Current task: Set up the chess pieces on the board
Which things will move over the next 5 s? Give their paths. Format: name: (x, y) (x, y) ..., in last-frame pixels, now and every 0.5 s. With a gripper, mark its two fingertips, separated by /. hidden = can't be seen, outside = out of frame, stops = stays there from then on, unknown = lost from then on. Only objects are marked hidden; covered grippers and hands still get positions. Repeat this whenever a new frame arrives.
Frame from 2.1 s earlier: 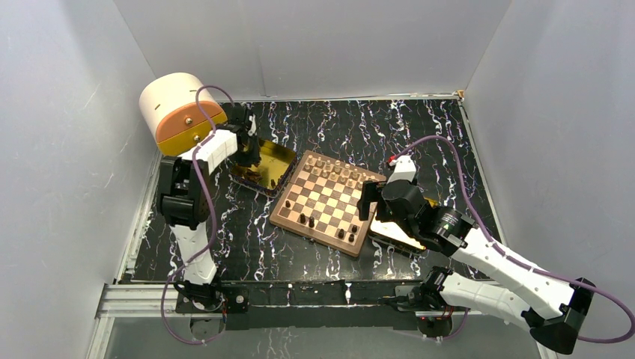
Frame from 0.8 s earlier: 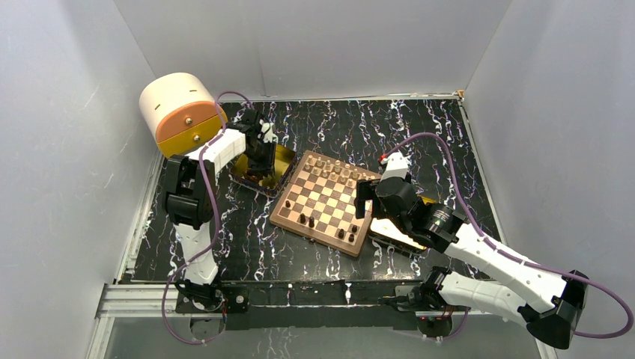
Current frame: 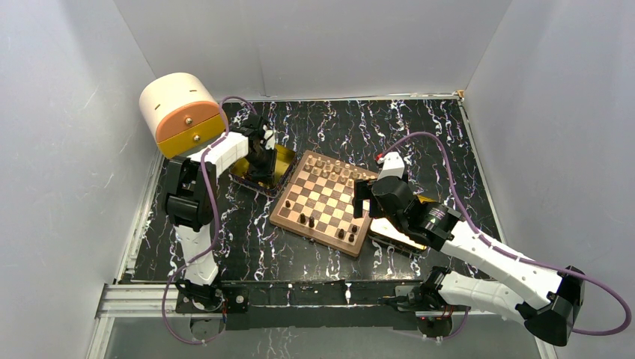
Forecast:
dark chess piece: (268, 179) (266, 177) (266, 171) (276, 174) (291, 190) (298, 201) (298, 205) stops
robot's left gripper: (269, 184)/(274, 184) (268, 178)/(271, 178) (267, 171)/(270, 171) (284, 171)/(287, 172) (300, 194)/(303, 195) (298, 198)/(301, 199) (297, 204)/(299, 205) (297, 204)/(299, 205) (296, 205)/(300, 207) (301, 189)/(306, 191) (264, 157)/(270, 158)

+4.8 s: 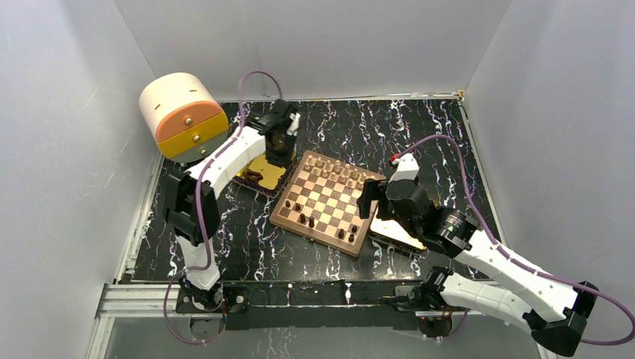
robot's left gripper: (282, 166)/(287, 167) (253, 162)/(263, 163) (254, 176)/(266, 177) (258, 179)/(264, 180) (263, 171)/(264, 171) (251, 172)/(265, 173) (255, 178)/(261, 178) (261, 173)/(263, 173) (251, 176)/(265, 177) (257, 183)/(262, 184) (262, 179)/(266, 179)

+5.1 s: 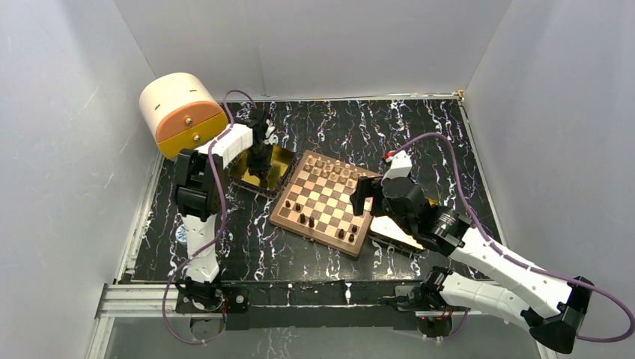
dark chess piece: (263, 178) (270, 158) (288, 145) (309, 157) (325, 174) (328, 176) (330, 178) (332, 179) (333, 183) (333, 201) hidden
robot's left gripper: (263, 178)/(266, 179) (268, 156)/(272, 156) (290, 151)/(293, 151) (313, 174)/(316, 176) (321, 183)/(323, 186) (323, 186)/(325, 189) (324, 189)/(326, 192) (323, 190)/(324, 193) (312, 193)/(315, 195) (283, 167)/(286, 167) (275, 160)/(279, 159)
robot's right gripper: (351, 196)/(380, 192) (347, 194)/(375, 192) (330, 187)/(354, 183) (341, 148)/(350, 149) (334, 168)/(339, 170) (331, 169)/(336, 171) (325, 173)/(329, 175) (326, 174)/(328, 175) (338, 170)/(340, 170) (333, 193)/(336, 192) (324, 217)/(326, 214)

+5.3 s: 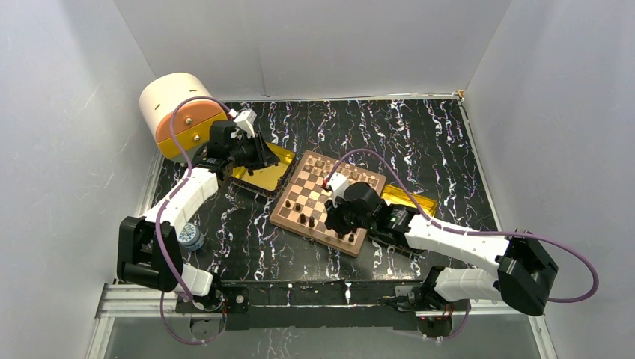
dark chess piece: hidden hidden hidden hidden hidden hidden hidden hidden hidden (304, 151) (320, 178)
robot's left gripper: (276, 159)/(279, 159) (277, 160)/(280, 159) (278, 161)/(281, 160) (278, 161)/(281, 161) (284, 153)/(287, 151) (292, 143)/(293, 140) (294, 139)/(294, 136) (294, 140)/(294, 137) (292, 139)/(292, 136) (293, 149)/(293, 137) (270, 162)/(288, 157)
robot's right gripper: (326, 222)/(328, 220) (325, 225)/(327, 223) (327, 227)/(329, 225) (325, 228)/(330, 223) (317, 215)/(330, 207) (297, 162)/(311, 157) (286, 151)/(296, 147) (287, 143)/(294, 139) (289, 139)/(290, 138) (307, 150)/(308, 149) (335, 176)/(336, 176)

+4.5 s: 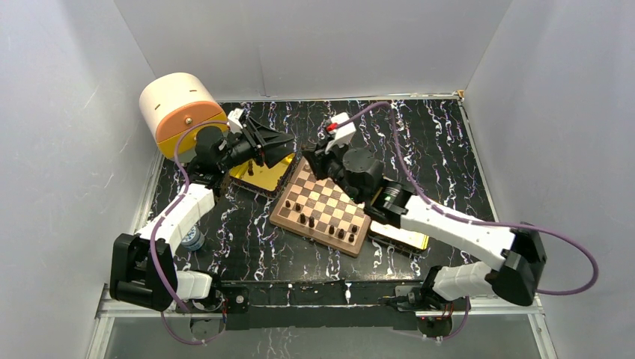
dark chess piece: (304, 151) (319, 177) (335, 204) (333, 207) (331, 209) (330, 210) (328, 212) (325, 215) stops
robot's left gripper: (293, 149)/(293, 137) (271, 162)/(289, 156) (253, 169)/(275, 170) stops
robot's right gripper: (307, 150)/(307, 149) (335, 175)/(336, 175) (337, 202)/(338, 202) (333, 205)/(333, 205) (330, 207)/(332, 207) (328, 209)/(333, 208) (327, 210)/(330, 210) (323, 215)/(326, 214) stops

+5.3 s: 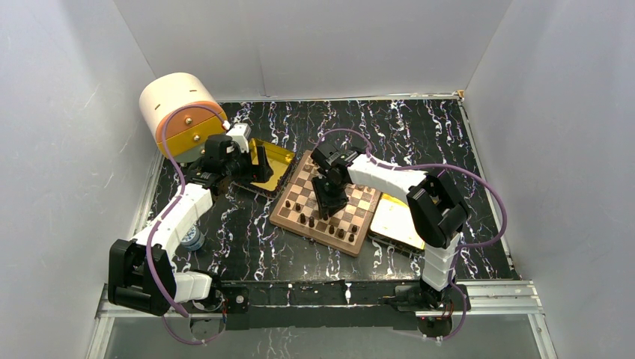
dark chess piece: hidden hidden (250, 169) (250, 173) (251, 173) hidden (316, 168) (317, 170) (319, 173) (322, 176) (328, 178)
robot's left gripper: (250, 171)/(273, 172) (247, 169)/(264, 169) (245, 163)/(256, 163) (246, 172)/(255, 172) (253, 170)/(258, 170) (270, 147)/(274, 147) (300, 162)/(302, 164) (313, 176)/(315, 179) (315, 179)/(316, 183) (309, 171)/(318, 189) (286, 163)/(306, 171)
robot's right gripper: (320, 216)/(329, 214) (315, 208)/(329, 205) (315, 189)/(331, 185) (318, 185)/(335, 181) (318, 185)/(335, 181) (320, 174)/(336, 174) (323, 158)/(333, 159) (318, 162)/(326, 164) (319, 170)/(322, 170) (321, 169)/(323, 169) (336, 174)/(339, 174)

